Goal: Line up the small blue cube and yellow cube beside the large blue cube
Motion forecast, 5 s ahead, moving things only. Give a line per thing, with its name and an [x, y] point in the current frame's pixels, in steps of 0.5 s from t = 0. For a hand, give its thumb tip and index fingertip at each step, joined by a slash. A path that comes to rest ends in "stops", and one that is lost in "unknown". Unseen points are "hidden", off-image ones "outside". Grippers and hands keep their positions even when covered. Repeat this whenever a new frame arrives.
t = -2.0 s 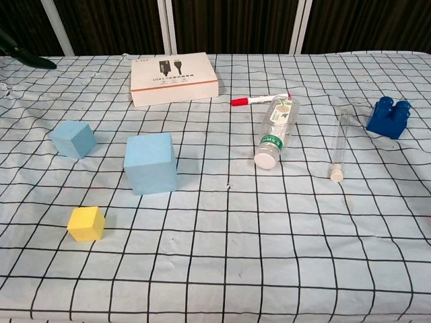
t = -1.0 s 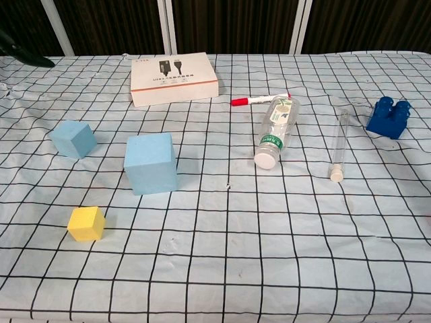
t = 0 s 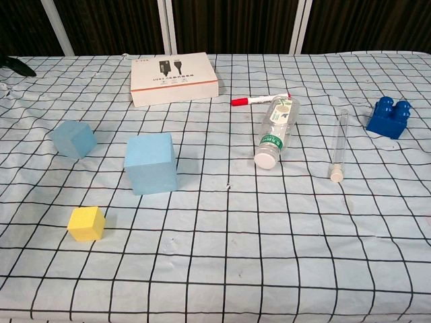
small light blue cube: [73, 139] [73, 139] [73, 139] [73, 139] [68, 136] [66, 131] [76, 149] [97, 162] [117, 159] [134, 155] [135, 161]
large light blue cube: [152, 164] [152, 164] [152, 164] [152, 164] [152, 164] [152, 164] [152, 164] [152, 164] [154, 163] [165, 163] [168, 165]
left robot hand: [0, 124]/[36, 75] [37, 148]/[77, 104] [59, 149]/[88, 118] [62, 146]/[82, 124] [57, 142]/[74, 120] [54, 138]/[71, 114] [64, 157]/[80, 130] [87, 171]/[99, 143] [109, 168]/[118, 141] [126, 163]/[135, 137] [127, 168]/[139, 143]

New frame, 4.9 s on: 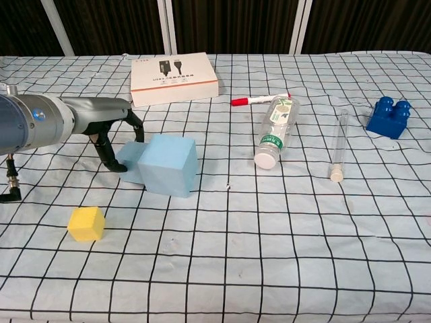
left robot hand: [127, 170]/[139, 144] [124, 165]/[138, 139] [123, 164]/[137, 138] [124, 165]/[137, 140] [126, 168]/[138, 143] [131, 170]/[141, 144] [133, 173]/[144, 145] [131, 176]/[143, 146] [127, 174]/[144, 142] [80, 167]/[105, 129] [7, 201]/[44, 149]

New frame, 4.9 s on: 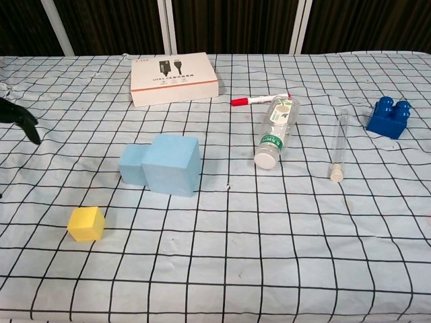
yellow cube: [86, 223] [86, 223] [86, 223] [86, 223] [86, 223] [86, 222] [86, 222] [83, 218] [72, 193] [70, 157] [96, 158]
left robot hand: [1, 196]/[39, 144] [30, 221]/[65, 169] [58, 238]/[88, 188] [76, 239]/[101, 194] [78, 234]/[99, 196] [77, 237]/[96, 203] [77, 238]/[94, 207] [75, 231]/[90, 204] [66, 203]/[77, 178] [65, 167]/[72, 144] [92, 166]/[100, 145]

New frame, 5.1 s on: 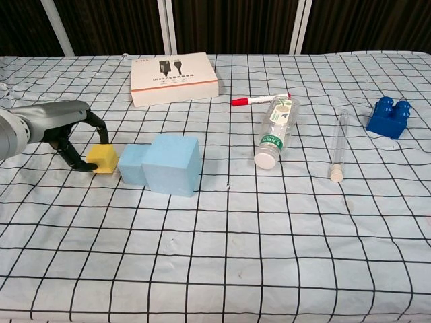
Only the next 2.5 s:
yellow cube: [102, 158] [110, 161] [115, 164] stops
left robot hand: [98, 166]/[105, 146] [106, 168]/[113, 148] [112, 172]/[120, 151] [114, 172]/[122, 152] [115, 175]/[125, 151] [90, 154]/[107, 116]

